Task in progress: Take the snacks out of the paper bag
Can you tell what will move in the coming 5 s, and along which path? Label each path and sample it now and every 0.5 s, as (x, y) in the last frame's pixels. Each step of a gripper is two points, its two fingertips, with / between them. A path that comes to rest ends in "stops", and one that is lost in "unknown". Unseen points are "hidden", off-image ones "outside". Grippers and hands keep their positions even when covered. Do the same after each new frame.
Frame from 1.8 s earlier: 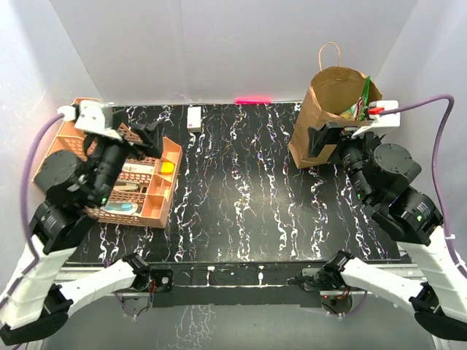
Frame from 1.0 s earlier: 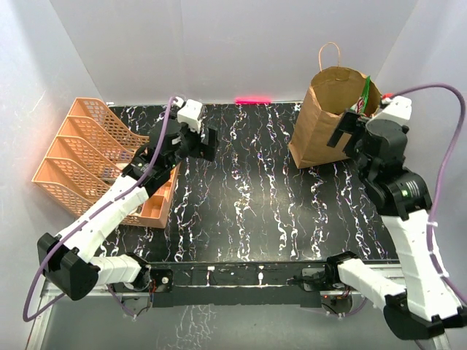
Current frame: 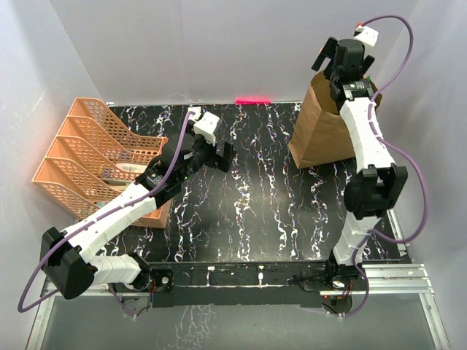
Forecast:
brown paper bag: (332, 120) (331, 120) (331, 120) (327, 125) (323, 125) (322, 120) (322, 120) (322, 120) (322, 120) (320, 120) (336, 131)
green chips bag: hidden (354, 106) (355, 106) (343, 107) (334, 105) (335, 101) (335, 101) (335, 101) (335, 101) (331, 100) (345, 107)
robot's left gripper: (213, 137)/(236, 150) (213, 138)/(237, 151) (214, 138)/(238, 151) (216, 140)/(239, 153) (218, 142)/(241, 155) (218, 144)/(241, 156) (218, 144)/(241, 156) (218, 144)/(241, 156) (219, 145)/(242, 157) stops
robot's right gripper: (323, 61)/(347, 73) (315, 59)/(329, 65) (316, 56)/(324, 59) (308, 64)/(308, 64) (298, 90)/(314, 95) (356, 98)/(383, 113) (370, 98)/(384, 115) (374, 89)/(378, 102) (374, 84)/(374, 91) (372, 79)/(372, 79) (380, 79)/(380, 80)

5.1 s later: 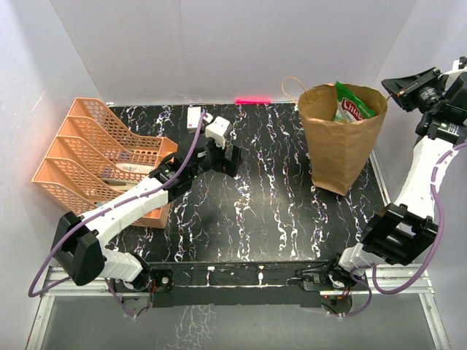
brown paper bag: (342, 134) (346, 146) (325, 157) (304, 167) (290, 176) (292, 184) (293, 191) stops
green chips bag: (351, 110) (350, 113) (322, 131) (294, 149) (274, 162) hidden hidden hidden (283, 175) (276, 181) hidden
robot's left gripper: (220, 147)/(242, 159) (221, 148)/(243, 159) (221, 148)/(244, 159) (231, 151)/(250, 159) (260, 174)/(272, 189) (273, 175)/(283, 187) (285, 183)/(292, 194) (277, 179)/(283, 187) (276, 176)/(294, 198) (282, 175)/(302, 196) (282, 173)/(301, 193)
robot's right gripper: (385, 81)/(385, 81) (344, 89)/(344, 89) (309, 116)/(310, 116) (299, 145)/(299, 146) (303, 151)/(304, 151) (308, 153)/(308, 153) stops

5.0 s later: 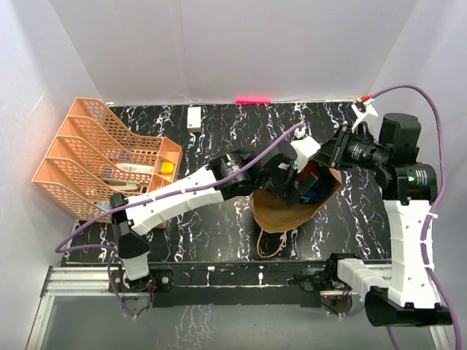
brown paper bag: (293, 190) (293, 190) (294, 190) (296, 190) (302, 195) (305, 206) (308, 206) (310, 203) (311, 201) stops
green chips bag: hidden (276, 181) (280, 183) (283, 184) (285, 186) (285, 192) (284, 196) (280, 190) (267, 176) (248, 177) (228, 181)
teal snack packet: hidden hidden (293, 191) (295, 191) (298, 195) (301, 205) (303, 208) (305, 211) (305, 212) (303, 211) (299, 210)
robot's left gripper: (282, 172)/(301, 193) (275, 166)/(295, 186) (277, 163)/(291, 178) (279, 167)/(287, 175) (284, 169)/(290, 176) (288, 187)/(289, 188) (292, 190)/(292, 190) (299, 174)/(299, 174) (272, 145)/(272, 145) (216, 136)/(216, 136) (217, 157)/(217, 157)
robot's right gripper: (308, 154)/(308, 154) (308, 153)/(308, 153) (308, 154)/(309, 154) (313, 153)/(313, 153) (318, 156)/(319, 156) (320, 160)/(321, 160) (323, 158)/(323, 158) (324, 159)/(325, 159) (326, 160)/(326, 160) (329, 163)/(329, 163) (322, 172)/(323, 172)

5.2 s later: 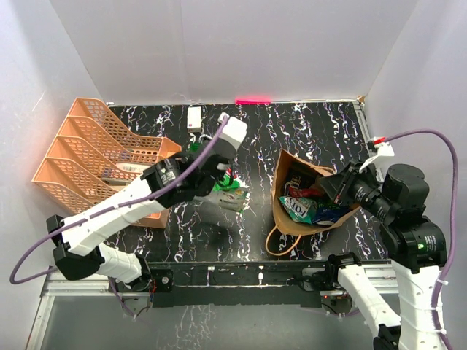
brown paper bag: (311, 197) (310, 199) (308, 203) (308, 203) (309, 200) (306, 208) (309, 203) (313, 198) (316, 193) (313, 195) (310, 200)
green chips bag: (221, 182) (236, 151) (257, 126) (246, 117) (226, 147) (223, 152) stops
teal snack packet: (298, 209) (297, 210) (296, 213) (296, 213) (296, 211) (293, 215) (299, 211) (304, 207) (310, 203) (309, 206) (304, 206)
robot's left gripper: (218, 154)/(218, 154) (229, 137)/(229, 137) (257, 103)/(257, 103) (225, 119)/(225, 119) (198, 149)/(205, 147) (197, 151)/(214, 148) (229, 202)/(242, 198) (265, 211)/(271, 208) (290, 191)/(297, 186) (245, 188)/(257, 184) (238, 192)/(249, 198)
robot's right gripper: (320, 178)/(320, 178) (322, 182)/(323, 182) (323, 174)/(324, 174) (324, 174)/(325, 174) (316, 173)/(317, 173) (295, 194)/(295, 194) (292, 191)/(292, 190) (302, 187)/(302, 187) (315, 177)/(316, 177) (294, 191)/(294, 191) (283, 209)/(283, 208)

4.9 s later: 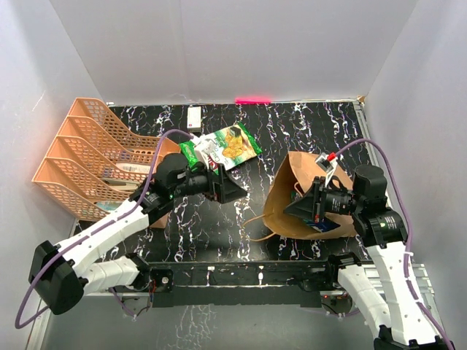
teal snack packet: (304, 206) hidden (300, 209) (299, 208) (300, 208) (302, 209) (303, 209) hidden (296, 198) (287, 200) (247, 186)
robot's left gripper: (234, 187)/(246, 192) (249, 203)/(257, 216) (252, 211)/(259, 226) (266, 224)/(272, 238) (280, 216)/(288, 218) (283, 208)/(290, 208) (289, 204)/(301, 203) (296, 201)/(296, 201) (292, 195)/(292, 195) (285, 193)/(285, 193) (241, 175)/(241, 175)
robot's right gripper: (284, 208)/(284, 208) (283, 212)/(283, 212) (282, 209)/(283, 209) (296, 219)/(296, 219) (304, 208)/(305, 208) (305, 203)/(306, 203) (306, 203)/(306, 202) (311, 202)/(311, 201) (316, 200)/(316, 200) (319, 198)/(320, 198) (320, 197)/(321, 197)

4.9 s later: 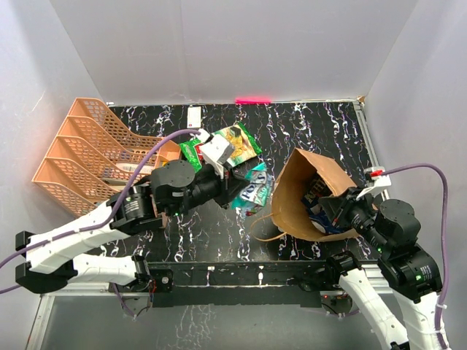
brown paper bag: (313, 198) (314, 199) (315, 200) (315, 200) (315, 200) (315, 200) (315, 200) (322, 195) (310, 207) stops
teal snack packet: (252, 190) (215, 165) (219, 153) (213, 152) (209, 153) (205, 154) stops
robot's left gripper: (249, 179)/(249, 179) (212, 148)/(212, 148) (214, 139)/(214, 139) (223, 125)/(223, 125) (202, 140)/(210, 137) (194, 133)/(212, 128) (192, 146)/(212, 141) (191, 165)/(210, 162) (212, 178)/(227, 179) (258, 220)/(265, 234) (284, 224)/(290, 230)
robot's right gripper: (320, 197)/(320, 197) (321, 197)/(321, 197) (321, 198)/(321, 198) (320, 199)/(320, 199) (320, 199)/(320, 199) (320, 199)/(320, 199) (326, 196)/(326, 196) (308, 188)/(309, 188) (288, 217)/(288, 217) (293, 210)/(293, 210) (296, 205)/(297, 205)

